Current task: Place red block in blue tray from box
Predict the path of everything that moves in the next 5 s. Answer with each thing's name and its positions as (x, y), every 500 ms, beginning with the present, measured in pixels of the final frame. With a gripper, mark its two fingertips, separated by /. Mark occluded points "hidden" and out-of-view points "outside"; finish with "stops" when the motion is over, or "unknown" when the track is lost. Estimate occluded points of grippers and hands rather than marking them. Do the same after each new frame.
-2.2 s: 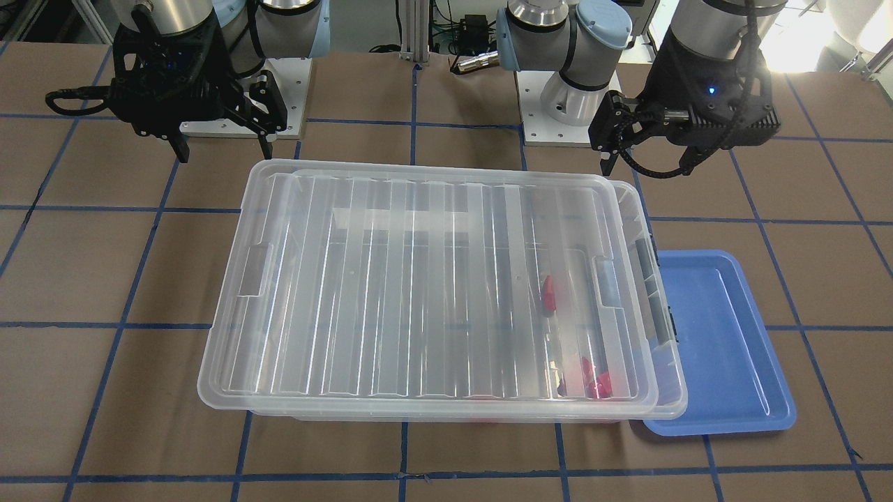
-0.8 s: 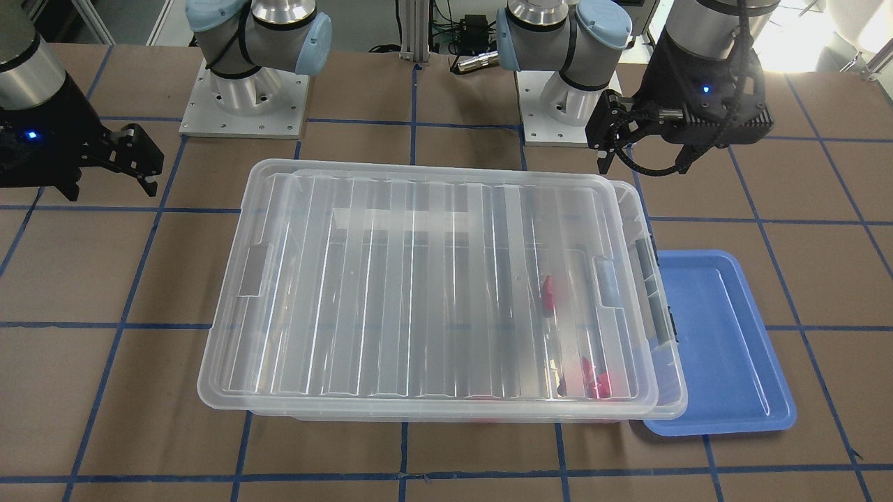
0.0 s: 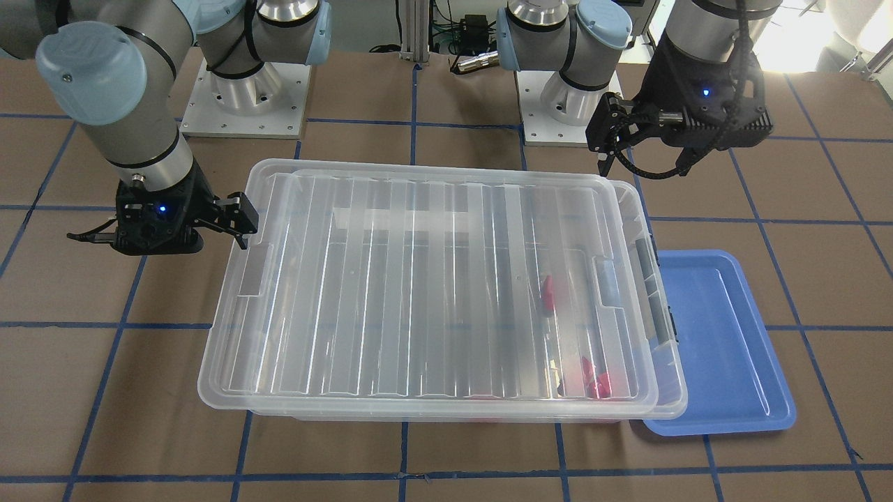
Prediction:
clear plastic box lid: (430, 284) (427, 284) (391, 284) (354, 284) (327, 284) (311, 284) (301, 283) stops
robot's left gripper: (676, 171)/(604, 172) (673, 173)/(602, 173) (667, 173)/(596, 173) (664, 170)/(593, 169) (659, 170)/(589, 169) (651, 168)/(583, 167) (644, 179)/(578, 178) (624, 240)/(564, 233) (603, 266)/(549, 259) (594, 268)/(543, 263) (589, 269)/(539, 265)
robot's right gripper: (243, 242)/(182, 244) (245, 258)/(183, 263) (206, 265)/(143, 271) (168, 264)/(102, 271) (144, 262)/(77, 269) (127, 260)/(59, 266) (114, 250)/(42, 256) (95, 188)/(12, 190) (228, 183)/(149, 178) (273, 190)/(195, 188) (274, 191)/(197, 189)

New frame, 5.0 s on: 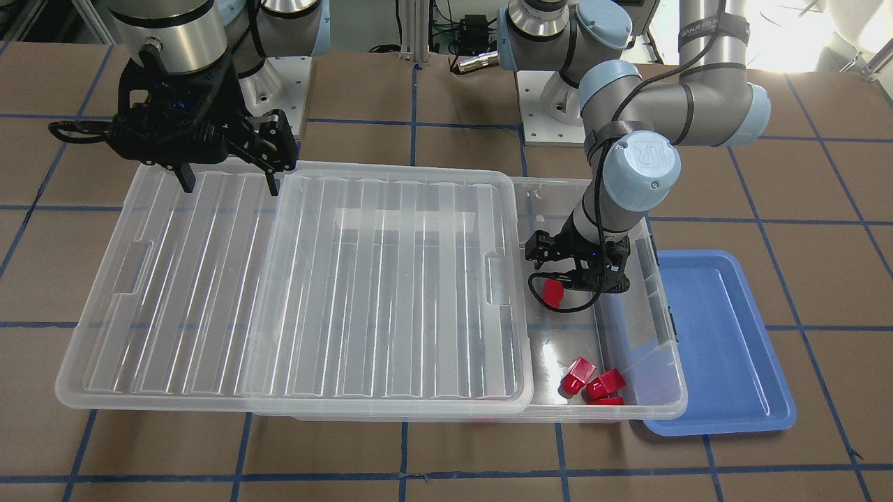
red block: (553, 293) (553, 293) (553, 293) (553, 293) (553, 293) (571, 287) (594, 279) (617, 271) (651, 288) (686, 306) (713, 321)
robot's left gripper: (589, 269)/(539, 265) (585, 273)/(536, 270) (582, 277)/(534, 274) (579, 279)/(532, 275) (576, 287)/(533, 282) (563, 290)/(545, 288) (574, 284)/(556, 282) (624, 263)/(602, 262) (719, 260)/(699, 258) (722, 297)/(706, 293) (717, 314)/(701, 312)
robot's right gripper: (274, 191)/(197, 189) (274, 192)/(197, 189) (274, 191)/(198, 189) (274, 191)/(198, 189) (275, 191)/(198, 189) (274, 191)/(198, 189) (272, 192)/(195, 190) (216, 198)/(135, 199) (39, 203)/outside (62, 237)/outside (88, 259)/(22, 263)

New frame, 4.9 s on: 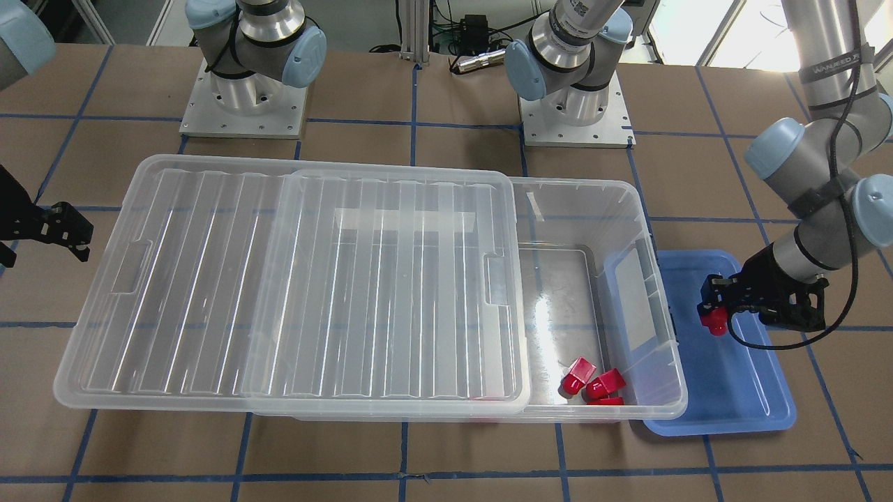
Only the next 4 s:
clear plastic box lid: (301, 283) (347, 284) (392, 286) (421, 285) (450, 285) stops
robot's left gripper: (716, 314)/(700, 311) (718, 317)/(701, 315) (761, 309)/(711, 301) (776, 279)/(715, 268) (695, 239)/(627, 234) (646, 214)/(577, 209) (643, 208)/(574, 202) stops
robot's right gripper: (86, 258)/(18, 263) (115, 264)/(50, 264) (187, 268)/(126, 266) (232, 266)/(171, 265) (251, 264)/(190, 264) (246, 253)/(180, 255) (267, 191)/(190, 196) (266, 179)/(187, 184) (266, 180)/(188, 185)

